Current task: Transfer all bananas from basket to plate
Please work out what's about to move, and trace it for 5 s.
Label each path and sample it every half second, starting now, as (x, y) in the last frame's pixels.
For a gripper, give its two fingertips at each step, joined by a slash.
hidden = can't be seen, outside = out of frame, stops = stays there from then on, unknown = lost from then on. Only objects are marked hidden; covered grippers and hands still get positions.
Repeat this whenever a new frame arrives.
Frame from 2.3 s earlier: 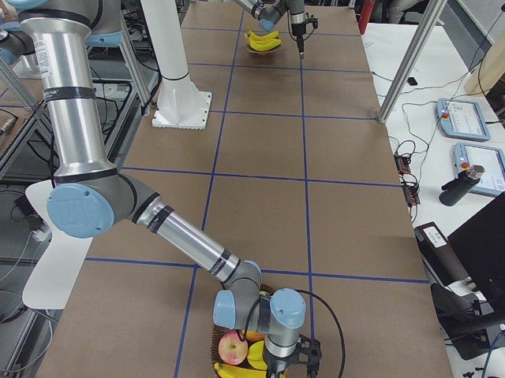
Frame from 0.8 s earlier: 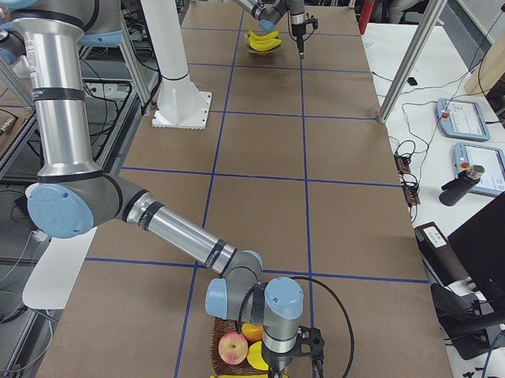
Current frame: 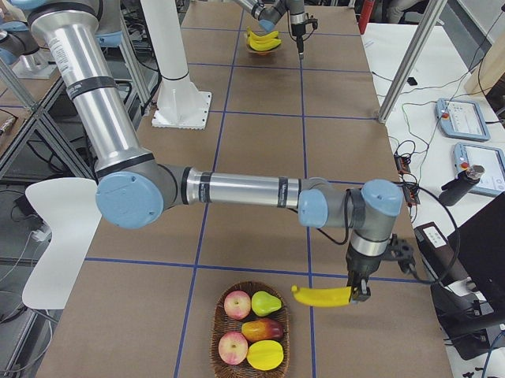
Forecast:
yellow banana: (328, 296) (338, 227) (322, 181) (303, 139) (284, 98) (282, 92) (280, 86) stops
robot's left gripper: (300, 54)/(301, 59) (301, 54)/(301, 59) (300, 56)/(302, 60) (289, 60)/(293, 60) (279, 63)/(283, 61) (274, 67)/(278, 64) (272, 69)/(277, 66) (272, 74)/(276, 71) (268, 79)/(273, 77) (264, 82)/(268, 80) (264, 84)/(267, 82)
robot's right gripper: (347, 298)/(349, 310) (356, 210)/(357, 218) (338, 157)/(337, 165) (313, 121)/(310, 128) (296, 97)/(294, 104) (290, 87)/(288, 94) (289, 81)/(287, 89) stops

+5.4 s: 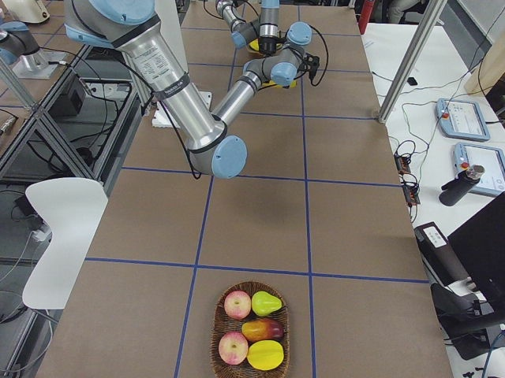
yellow banana: (279, 83) (279, 83) (279, 71) (279, 59) (276, 51) (273, 42) (271, 38) (270, 40) (269, 42) stops
robot's left gripper: (264, 84)/(266, 83) (264, 85)/(266, 84) (267, 83)/(269, 83) (271, 60)/(275, 60) (269, 45)/(274, 45) (263, 41)/(269, 41) (261, 42)/(266, 43) (261, 44)/(265, 45) (260, 45)/(265, 46) (259, 44)/(265, 46) (260, 37)/(269, 40)
robot's right gripper: (287, 79)/(285, 87) (288, 74)/(284, 88) (294, 71)/(289, 90) (308, 84)/(301, 103) (313, 98)/(306, 117) (313, 106)/(306, 124) stops

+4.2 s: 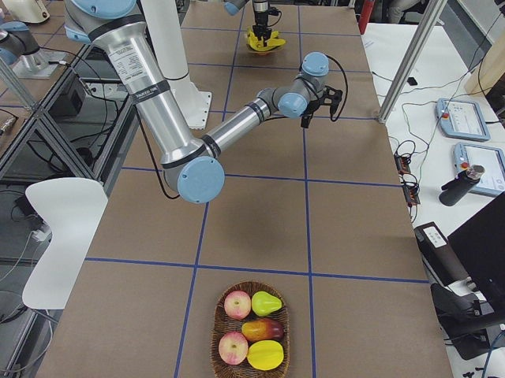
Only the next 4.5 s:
robot's left gripper: (260, 45)/(264, 46) (258, 42)/(266, 45) (266, 30)/(273, 34) (283, 12)/(287, 19) outside/(290, 4) outside stops
robot's right gripper: (313, 108)/(306, 126) (313, 108)/(306, 127) (316, 115)/(310, 134) (314, 148)/(311, 168) (307, 194)/(308, 217) (292, 242)/(295, 269) (282, 258)/(282, 288) (287, 246)/(286, 275) (285, 239)/(284, 268) (285, 239)/(284, 268)

